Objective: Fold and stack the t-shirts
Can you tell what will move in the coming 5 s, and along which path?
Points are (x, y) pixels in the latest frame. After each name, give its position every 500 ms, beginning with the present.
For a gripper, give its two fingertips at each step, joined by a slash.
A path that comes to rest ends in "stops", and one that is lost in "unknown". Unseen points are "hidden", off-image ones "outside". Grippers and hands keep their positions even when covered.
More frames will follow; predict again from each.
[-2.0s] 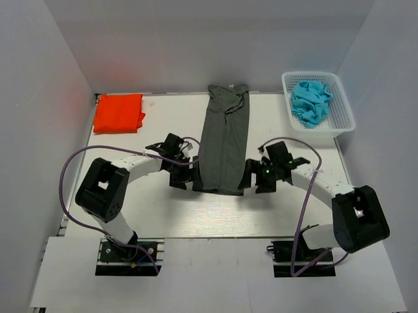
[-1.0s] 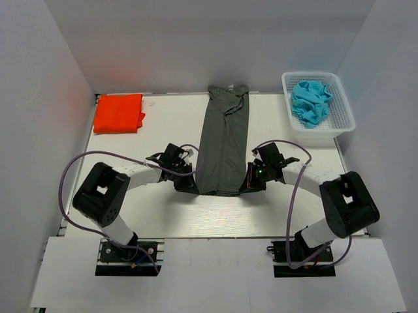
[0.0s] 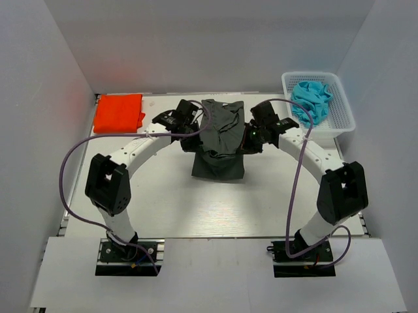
dark grey t-shirt: (220, 142) (221, 137) (221, 136) (221, 136) (221, 136) (221, 136) (221, 142) (221, 156) (222, 157) (223, 150) (225, 147)
robot's left gripper: (202, 151)/(202, 151) (205, 131)/(205, 131) (202, 131)/(203, 130) (185, 137)/(202, 132) (184, 165)/(199, 161) (190, 165)/(200, 161) (197, 166)/(197, 166) (192, 175)/(192, 175) (196, 143)/(196, 143) (198, 128)/(198, 128) (195, 126)/(212, 119)
robot's right gripper: (237, 152)/(237, 152) (239, 131)/(239, 131) (240, 132)/(240, 132) (238, 129)/(252, 135) (236, 161)/(247, 166) (237, 164)/(243, 167) (240, 168)/(240, 168) (246, 180)/(246, 180) (247, 148)/(247, 148) (247, 133)/(247, 133) (246, 126)/(250, 130)

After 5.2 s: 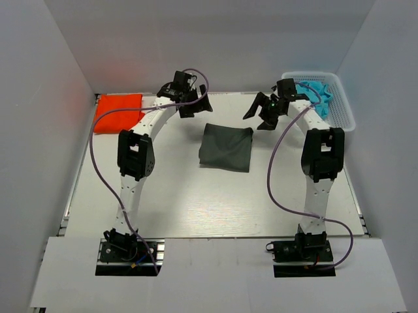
dark grey t-shirt: (226, 147) (226, 147) (225, 147) (223, 147) (224, 148) (221, 147) (199, 139) (162, 119) (138, 105) (123, 103) (120, 108)
robot's left gripper: (195, 116)/(212, 111) (213, 133)/(229, 129) (209, 145)/(225, 141) (200, 134)/(217, 132) (195, 145)/(213, 143) (212, 148)/(212, 148) (185, 130)/(185, 130) (150, 107)/(150, 107) (121, 89)/(122, 89) (96, 93)/(116, 96) (87, 88)/(108, 87)
robot's right gripper: (244, 118)/(257, 128) (234, 122)/(245, 131) (235, 125)/(244, 136) (242, 110)/(254, 118) (251, 125)/(264, 132) (256, 130)/(271, 136) (262, 131)/(278, 137) (264, 136)/(281, 144) (264, 131)/(280, 138) (264, 121)/(281, 128) (264, 124)/(280, 132)

